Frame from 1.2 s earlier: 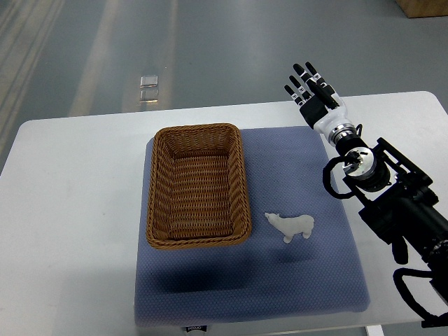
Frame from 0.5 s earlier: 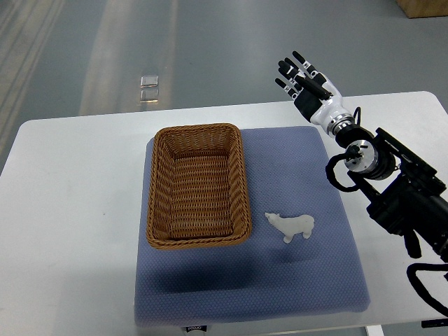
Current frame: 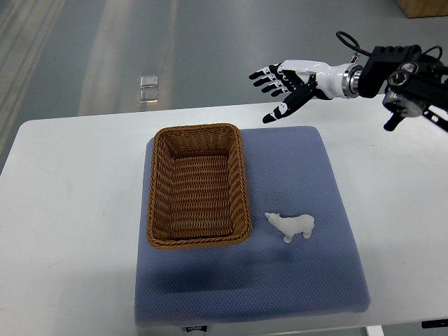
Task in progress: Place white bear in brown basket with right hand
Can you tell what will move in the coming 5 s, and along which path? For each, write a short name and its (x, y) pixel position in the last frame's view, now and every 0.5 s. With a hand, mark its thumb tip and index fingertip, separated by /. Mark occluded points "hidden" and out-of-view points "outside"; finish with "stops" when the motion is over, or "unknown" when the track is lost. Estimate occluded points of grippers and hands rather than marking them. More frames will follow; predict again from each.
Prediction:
white toy bear: (290, 226) (290, 226) (290, 226) (290, 226) (290, 226) (290, 225) (289, 225) (291, 207) (282, 153) (245, 156) (206, 173)
black and white robot hand: (265, 120)/(250, 77) (286, 145)/(248, 111) (294, 170)/(254, 136) (298, 196)/(263, 160) (301, 213)/(271, 180) (300, 220)/(276, 194) (299, 227)/(281, 208) (300, 214)/(286, 198) (291, 161)/(277, 144) (253, 164)/(240, 147) (214, 181)/(201, 164)

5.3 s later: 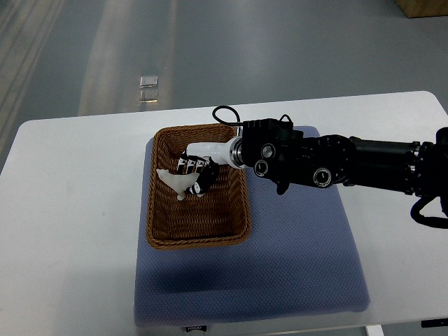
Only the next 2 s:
black and white robot hand: (190, 191)/(178, 174) (198, 191)/(179, 162) (212, 151)/(201, 114) (251, 81)/(259, 53) (290, 58)/(303, 48)

